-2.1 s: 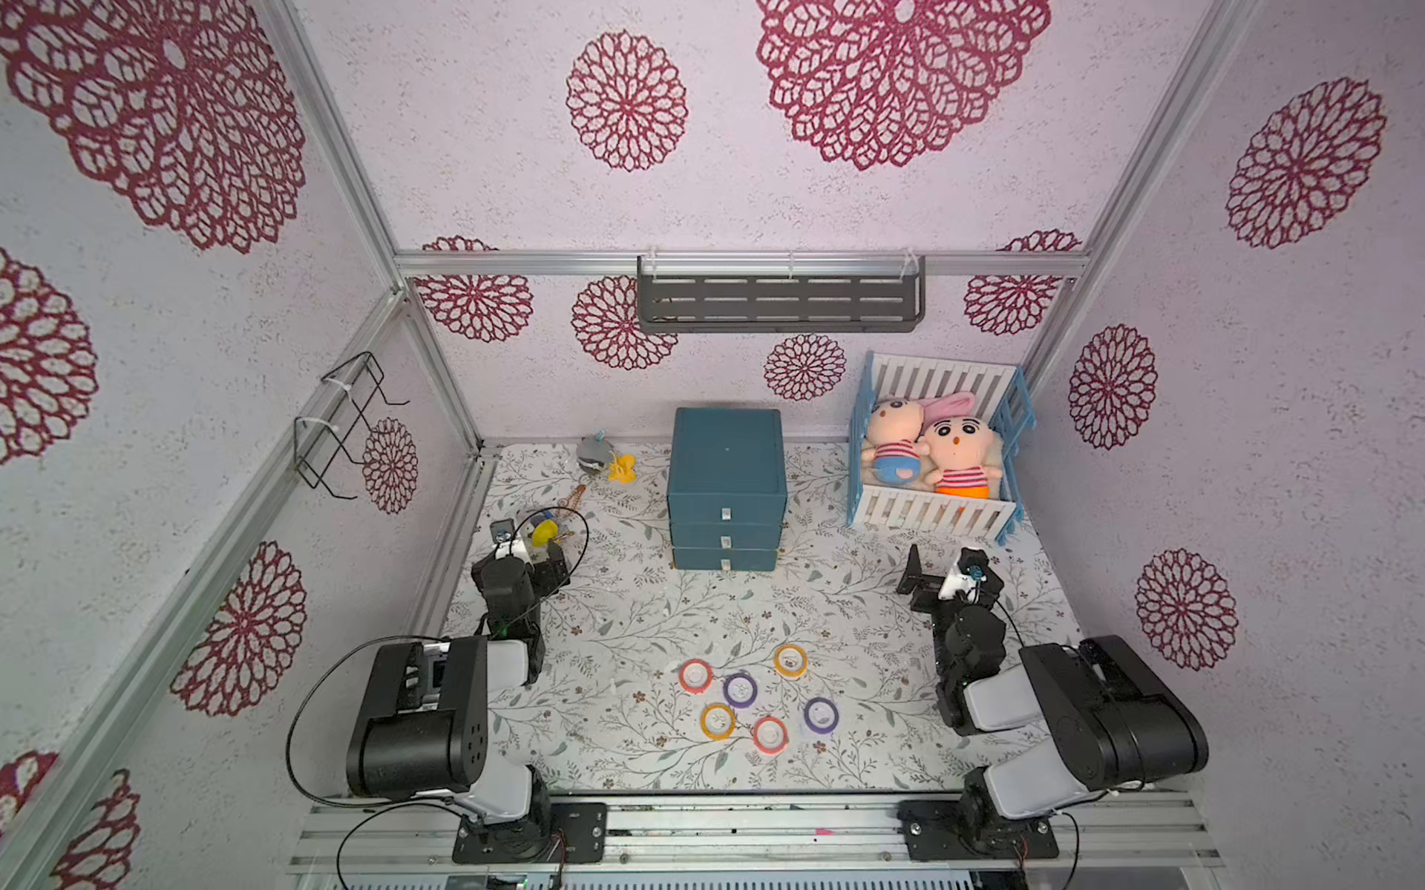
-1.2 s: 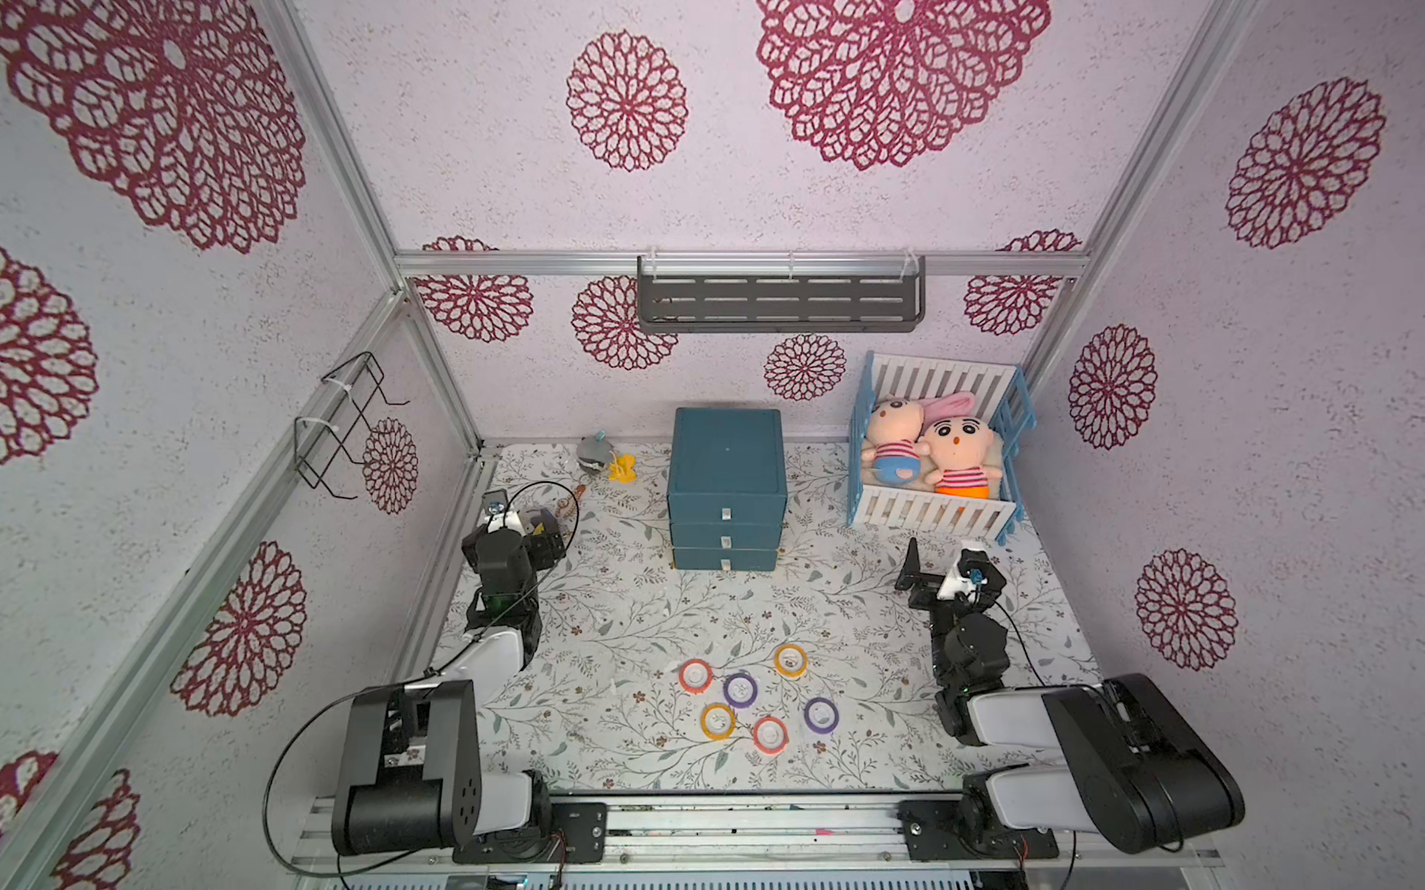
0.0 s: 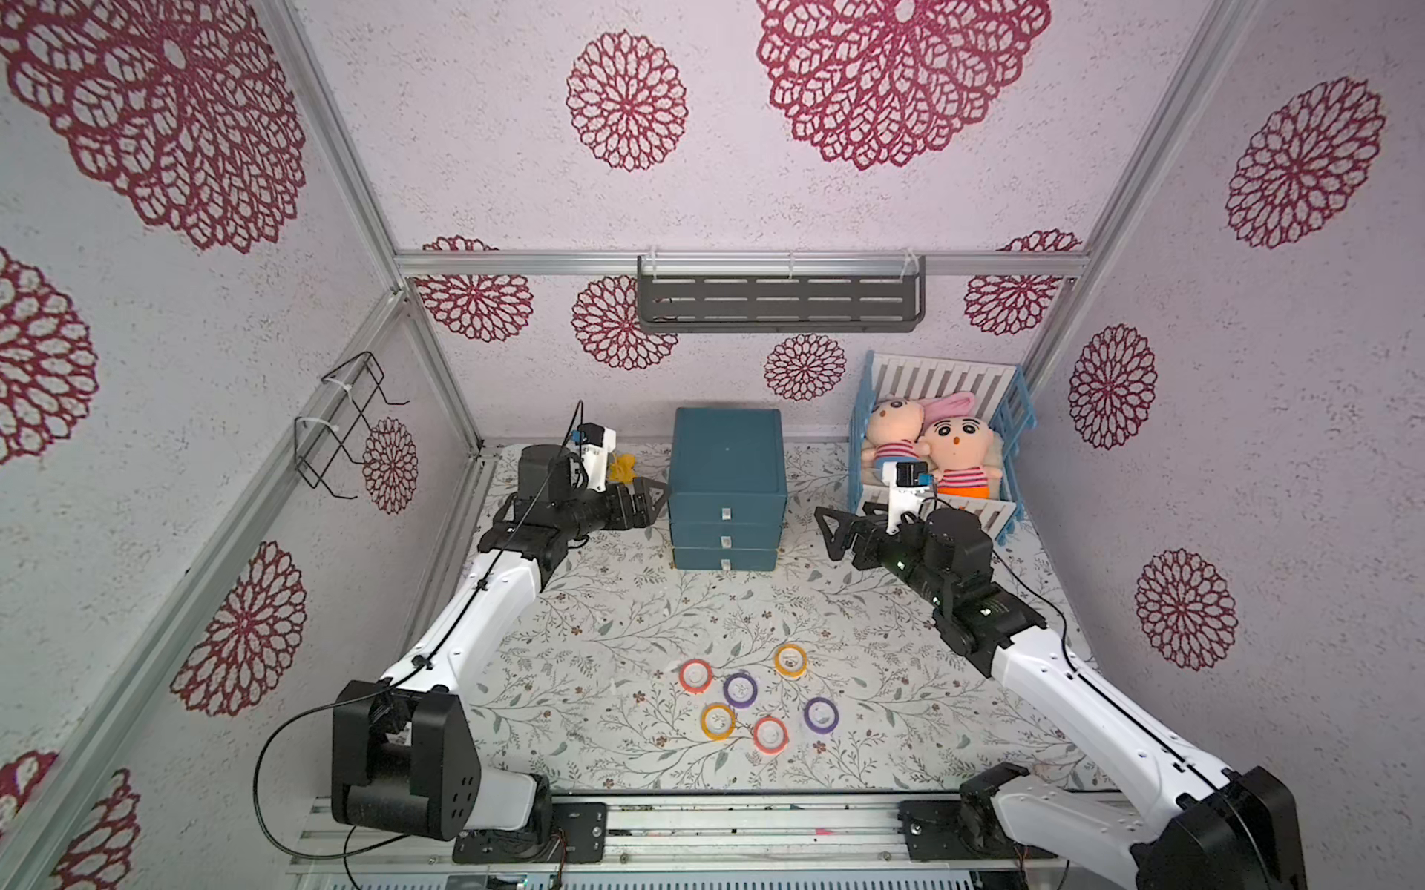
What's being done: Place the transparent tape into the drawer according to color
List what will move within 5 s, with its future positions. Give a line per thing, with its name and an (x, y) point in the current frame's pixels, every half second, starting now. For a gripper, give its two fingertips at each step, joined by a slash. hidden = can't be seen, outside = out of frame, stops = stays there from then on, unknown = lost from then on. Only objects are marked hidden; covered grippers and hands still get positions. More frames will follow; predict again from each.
teal drawer: (726, 485) (727, 485) (748, 485) stops
robot's left gripper: (628, 492)/(670, 490) (660, 497)/(700, 497) (697, 500)/(736, 503) (673, 469)/(719, 475) (663, 483)/(709, 481) (670, 495)/(710, 488) (678, 497)/(711, 490) stops
robot's right gripper: (816, 512)/(864, 507) (812, 517)/(858, 512) (809, 520)/(853, 517) (781, 526)/(820, 527) (753, 527)/(784, 538) (756, 522)/(779, 535) (757, 524)/(775, 539) (759, 521)/(773, 535) (756, 511)/(764, 520) stops

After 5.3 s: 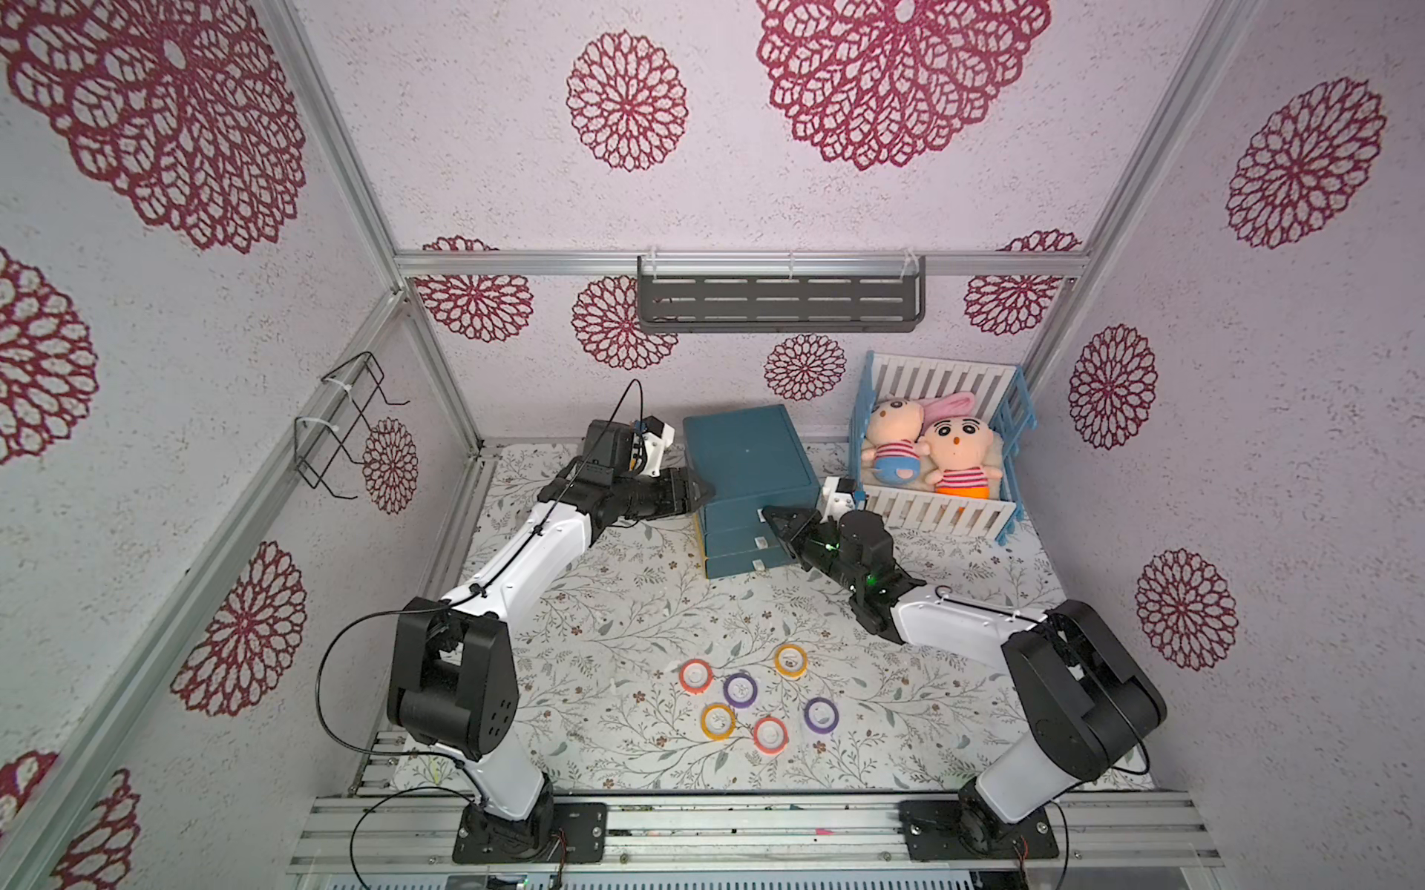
teal drawer: (757, 485) (762, 501) (768, 518) (773, 533) stops
yellow tape roll: (790, 659) (790, 659) (790, 659) (790, 659) (790, 659) (790, 659) (790, 659) (790, 659) (790, 659) (806, 655) (821, 660)
robot's left gripper: (688, 497)/(715, 492) (691, 498)/(717, 493) (691, 499)/(717, 494) (691, 499)/(716, 494) (690, 500)/(716, 495) (688, 498)/(719, 492) (676, 491)/(717, 485) (659, 511)/(703, 506) (650, 513)/(694, 506) stops
robot's right gripper: (766, 509)/(767, 511) (770, 518)/(772, 520) (780, 542)/(781, 544) (787, 567)/(788, 569) (782, 566)/(797, 583) (792, 591)/(829, 605) (799, 658)/(852, 657) (791, 664)/(848, 661) (791, 664)/(847, 662) (811, 658)/(853, 662) (834, 667)/(874, 673)

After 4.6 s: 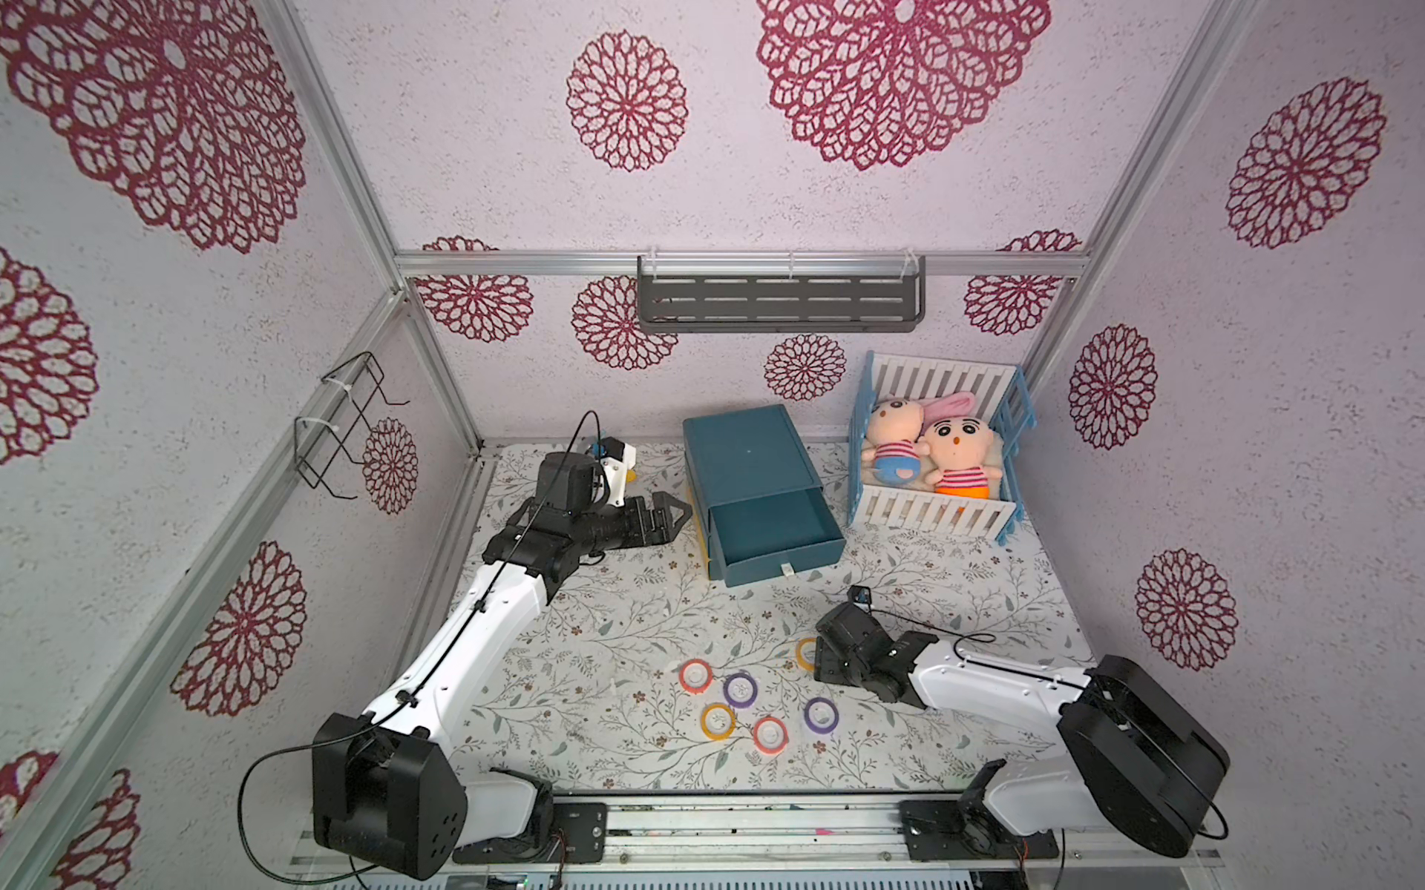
yellow tape roll: (810, 654) (824, 662) (826, 663) (826, 659) (826, 654) (835, 659) (844, 663) stops
robot's left gripper: (645, 517)/(689, 510) (643, 519)/(686, 513) (641, 518)/(685, 512) (640, 522)/(684, 516) (636, 543)/(680, 536) stops
robot's right gripper: (820, 658)/(859, 663) (834, 664)/(874, 670) (826, 661)/(865, 666) (832, 656)/(853, 658) (835, 655)/(845, 655) (845, 664)/(855, 665) stops

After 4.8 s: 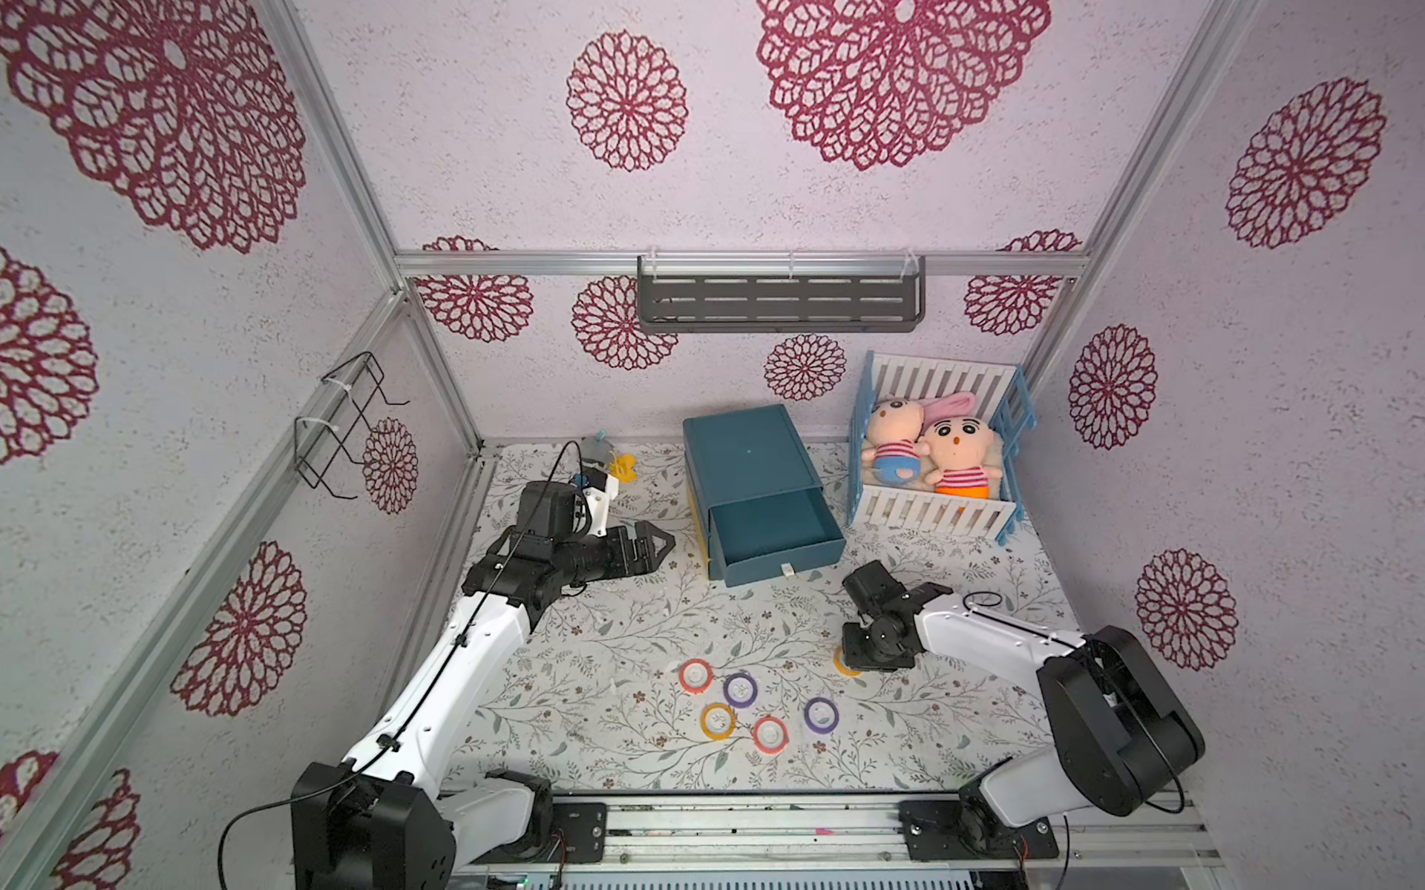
yellow tape roll: (848, 659) (848, 660) (855, 672) (861, 676) (860, 651) (855, 601) (849, 545) (829, 528) (810, 523) (804, 536) (802, 547)
robot's left gripper: (628, 550)/(673, 541) (628, 550)/(672, 542) (627, 549)/(670, 541) (627, 548)/(670, 541) (627, 549)/(670, 541) (627, 548)/(670, 540) (628, 556)/(670, 547) (627, 563)/(669, 553) (627, 563)/(669, 553) (622, 575)/(666, 563) (634, 621)/(682, 610)
robot's right gripper: (855, 662)/(866, 662) (855, 665)/(866, 665) (857, 672)/(868, 672) (869, 680)/(880, 680) (870, 655)/(882, 656) (869, 600)/(881, 601) (866, 541)/(878, 543) (833, 534)/(844, 534) (819, 520)/(830, 520) (799, 513)/(839, 513) (821, 527)/(882, 529)

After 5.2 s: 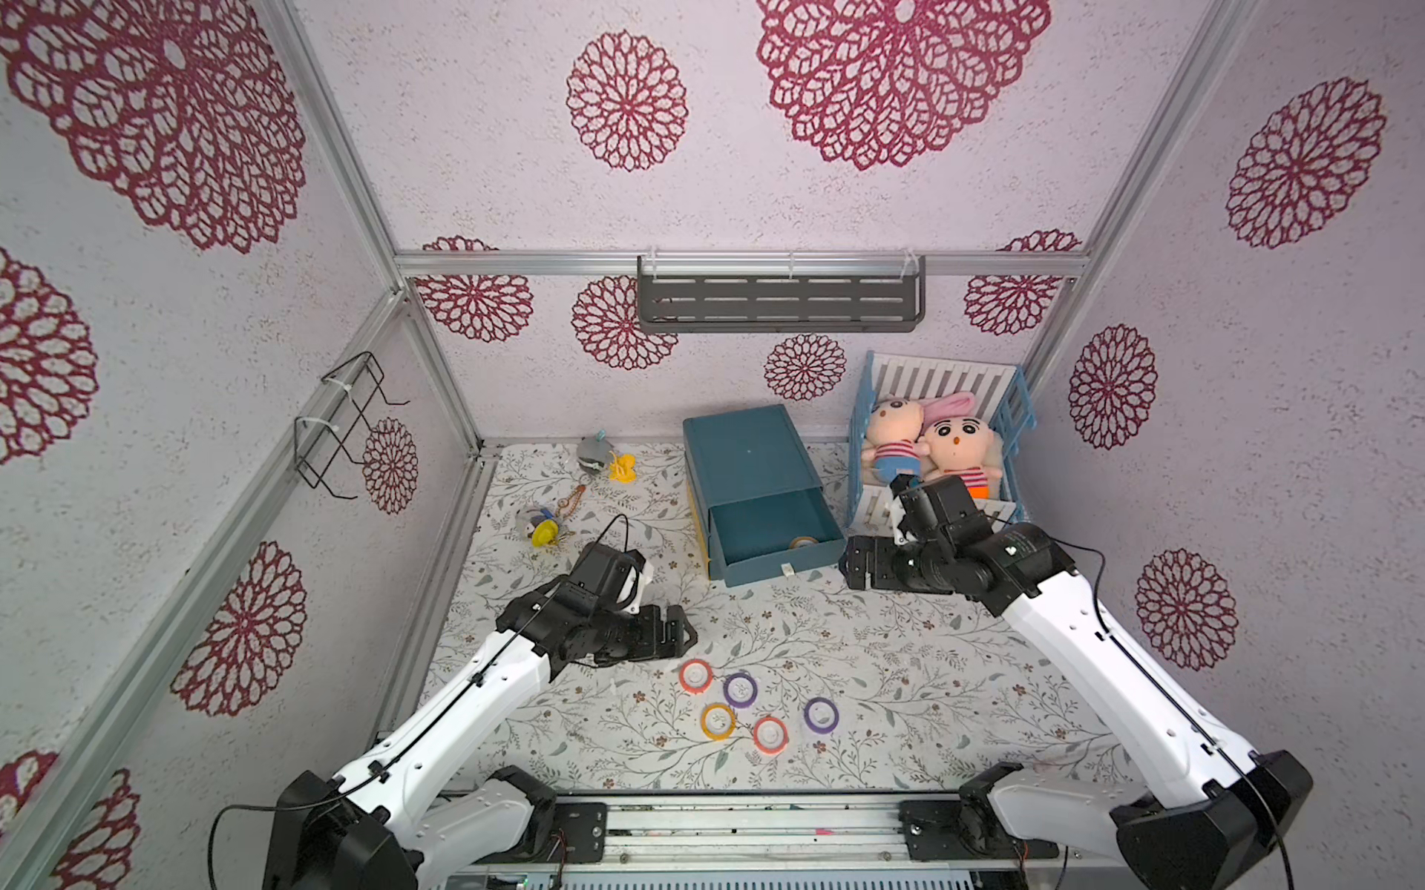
yellow tape roll: (717, 721) (717, 721) hidden hidden hidden (711, 724) (703, 728) (701, 728) (699, 728) stops
robot's left gripper: (645, 647)/(696, 640) (663, 712)/(722, 717) (668, 722)/(727, 732) (662, 719)/(722, 727) (657, 718)/(716, 726) (643, 718)/(700, 724) (656, 710)/(713, 715) (656, 725)/(708, 729) (659, 728)/(703, 732) (664, 729)/(689, 732) (674, 731)/(683, 731)
robot's right gripper: (840, 564)/(901, 569) (849, 614)/(907, 622) (852, 616)/(908, 626) (855, 612)/(911, 623) stops

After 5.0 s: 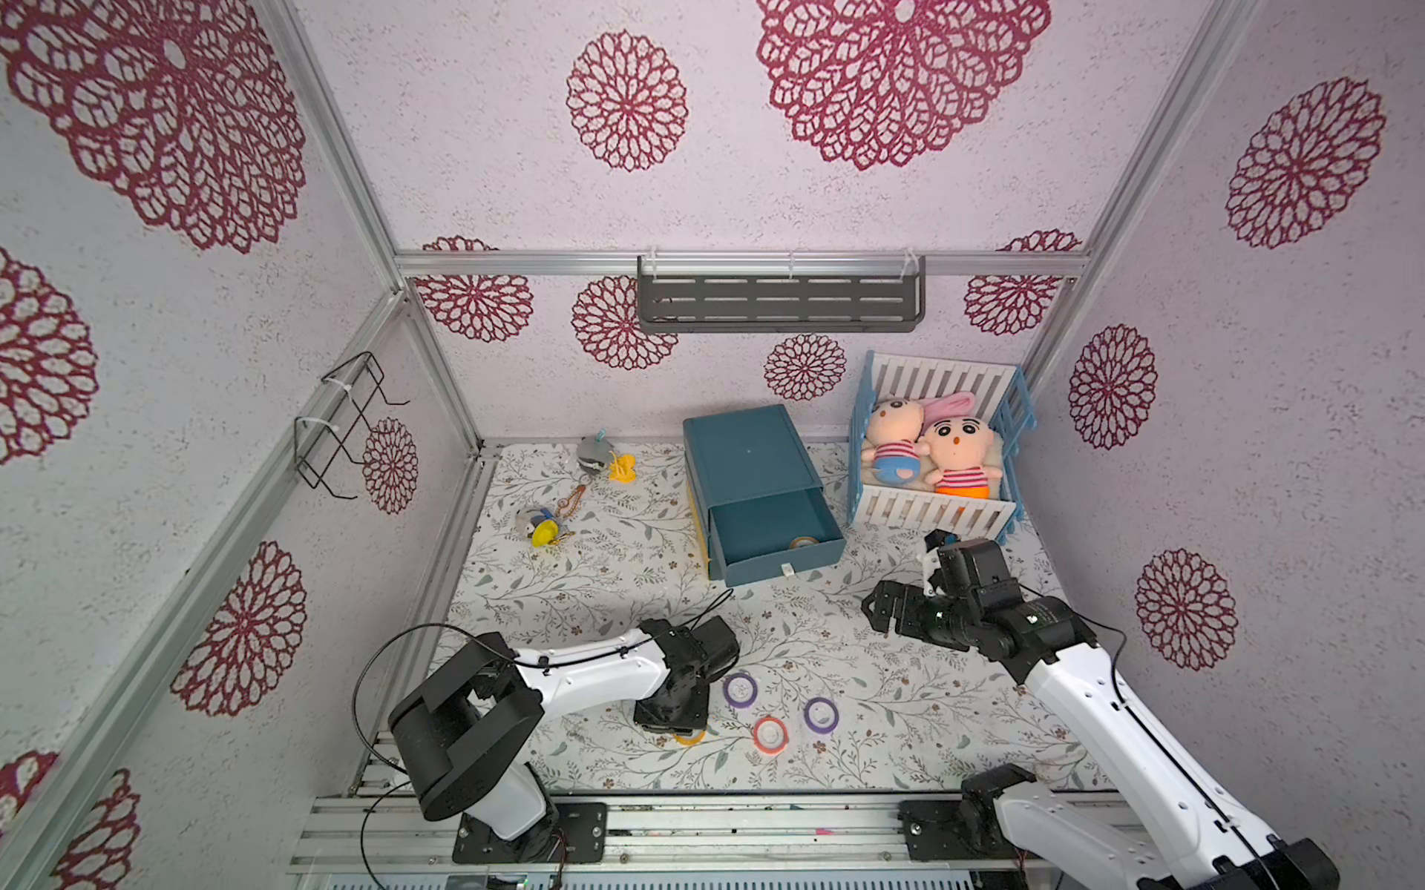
yellow tape roll: (688, 730) (690, 730) (692, 723) (687, 669) (704, 590) (736, 540) (757, 527) (741, 541) stops
robot's left gripper: (673, 730)/(683, 731) (675, 730)/(685, 730) (674, 716)/(684, 717) (660, 667)/(671, 667) (674, 588)/(684, 589) (719, 524)/(729, 525) (731, 521)/(748, 525) (708, 505)/(768, 517) (658, 475)/(719, 474) (672, 485)/(719, 480) (682, 487)/(713, 482)
robot's right gripper: (863, 606)/(918, 620) (863, 607)/(918, 622) (861, 606)/(915, 620) (858, 609)/(912, 623) (858, 609)/(912, 623) (856, 611)/(909, 625) (857, 611)/(910, 624) (839, 608)/(891, 617) (790, 585)/(842, 585) (775, 574)/(827, 572) (770, 574)/(823, 572)

